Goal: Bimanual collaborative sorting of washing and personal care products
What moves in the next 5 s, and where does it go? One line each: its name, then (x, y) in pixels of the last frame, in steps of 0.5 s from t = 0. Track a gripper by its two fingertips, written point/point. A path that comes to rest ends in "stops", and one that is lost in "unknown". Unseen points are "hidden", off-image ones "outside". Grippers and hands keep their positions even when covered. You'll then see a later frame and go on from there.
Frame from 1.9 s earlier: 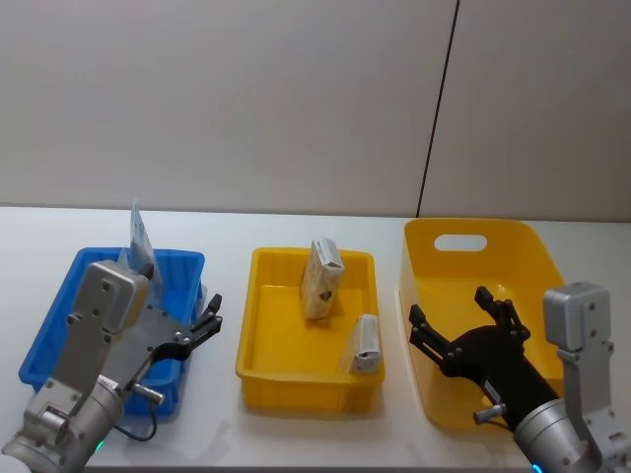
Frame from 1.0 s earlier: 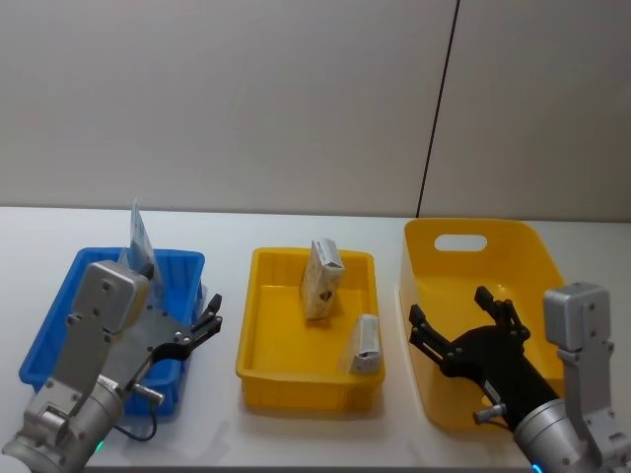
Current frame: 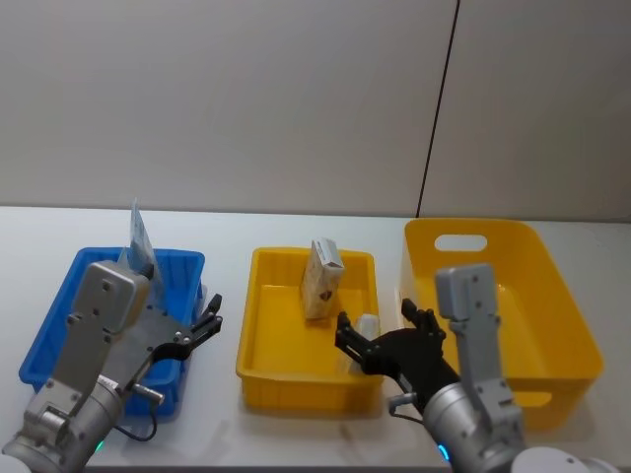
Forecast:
small white carton: (362, 350) (362, 350) (362, 350) (362, 350) (362, 350) (361, 349) (361, 349) (360, 347) (355, 339) (345, 320) (350, 281)
robot's right gripper: (340, 317)/(403, 302) (331, 334)/(393, 324) (325, 341)/(386, 334) (330, 342)/(391, 336) (330, 342)/(390, 337) (333, 339)/(389, 335) (345, 335)/(375, 333) (354, 330)/(366, 329) (352, 317)/(358, 316) (343, 296)/(347, 296) (346, 254)/(350, 253)

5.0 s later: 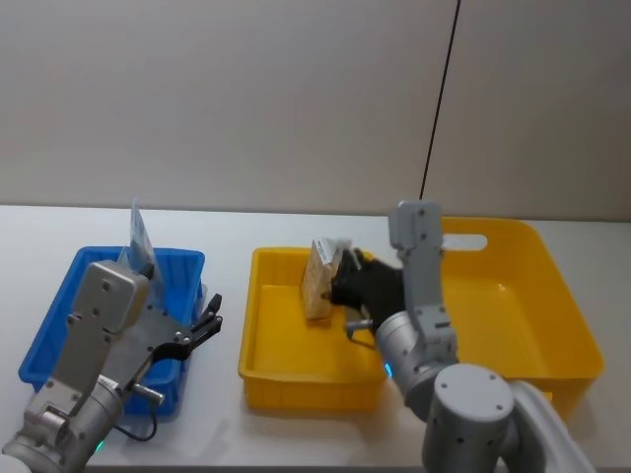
small white carton: (350, 281) (398, 233) (456, 235) (464, 309) (461, 359) (468, 365) stops
robot's left gripper: (153, 268)/(216, 300) (153, 268)/(216, 300) (153, 268)/(216, 300) (153, 268)/(216, 300) (153, 268)/(216, 300) (153, 268)/(216, 300) (153, 268)/(216, 300) (128, 271)/(194, 300) (86, 288)/(156, 310) (84, 306)/(151, 324) (87, 303)/(151, 320)
robot's right gripper: (346, 254)/(350, 253) (396, 204)/(401, 204) (457, 205)/(462, 205) (480, 238)/(489, 238) (467, 253)/(508, 253) (438, 245)/(503, 241) (393, 234)/(457, 220) (370, 232)/(434, 213) (364, 232)/(427, 212) stops

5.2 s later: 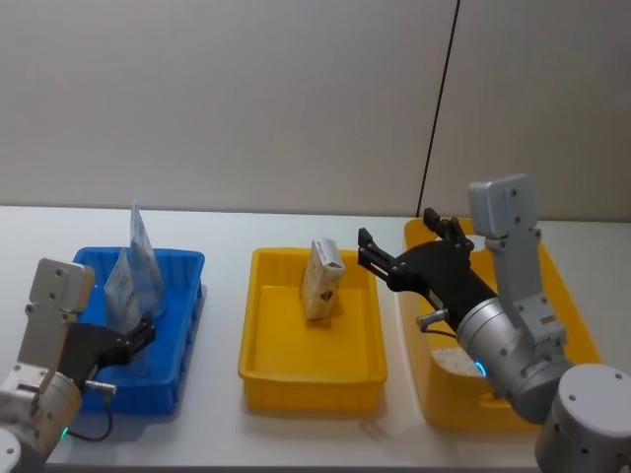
light blue cleanser tube: (126, 315) (126, 315) (129, 314) (129, 301) (128, 289) (134, 272) (149, 248) (200, 237) (226, 233) (252, 229) (273, 226)
robot's left gripper: (83, 301)/(146, 317) (86, 299)/(147, 313) (104, 294)/(147, 304) (118, 295)/(138, 300) (122, 285)/(138, 289) (125, 253)/(142, 258) (146, 232)/(162, 240) (201, 221)/(216, 232) (247, 213)/(262, 224) (264, 210)/(280, 219) (275, 211)/(290, 219)

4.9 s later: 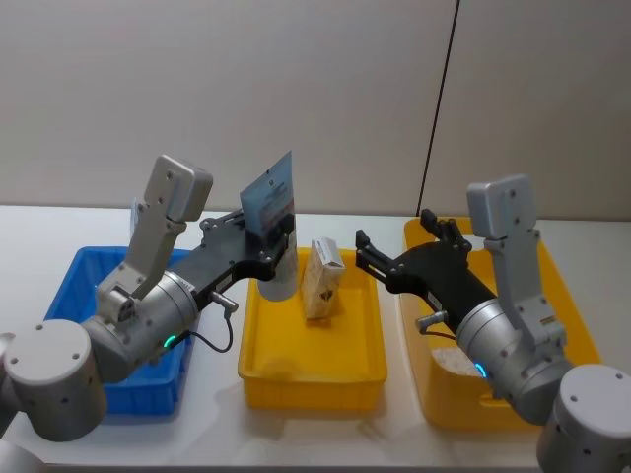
light blue cleanser tube: (272, 226) (277, 227) (278, 227) (278, 227) (278, 227) (278, 227) (278, 227) (278, 227) (278, 228) (276, 229) (289, 222)
robot's left gripper: (273, 211)/(288, 219) (278, 211)/(293, 220) (280, 212)/(295, 220) (280, 212)/(295, 220) (280, 212)/(295, 220) (280, 212)/(295, 220) (280, 212)/(295, 220) (280, 212)/(295, 220) (279, 210)/(297, 220) (268, 203)/(311, 227) (261, 201)/(316, 231)
robot's right gripper: (359, 234)/(422, 212) (342, 248)/(401, 222) (321, 269)/(373, 238) (306, 283)/(352, 247) (290, 285)/(333, 247) (272, 287)/(313, 247) (259, 284)/(298, 244) (256, 273)/(283, 246) (253, 267)/(273, 248) (257, 262)/(269, 250) (274, 250)/(282, 242)

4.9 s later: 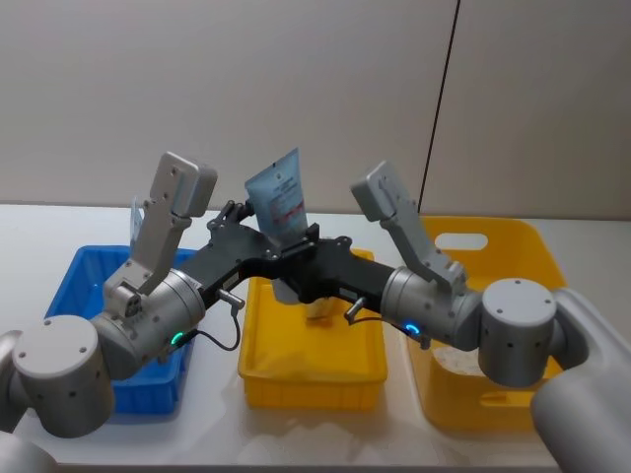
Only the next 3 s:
light blue cleanser tube: (282, 225) (318, 210) (370, 196) (424, 199) (466, 221) (484, 251) (479, 284)
robot's right gripper: (269, 253)/(278, 245) (306, 233)/(315, 226) (356, 216)/(366, 211) (411, 216)/(422, 213) (457, 241)/(468, 238) (470, 260)/(496, 254) (466, 266)/(520, 254)

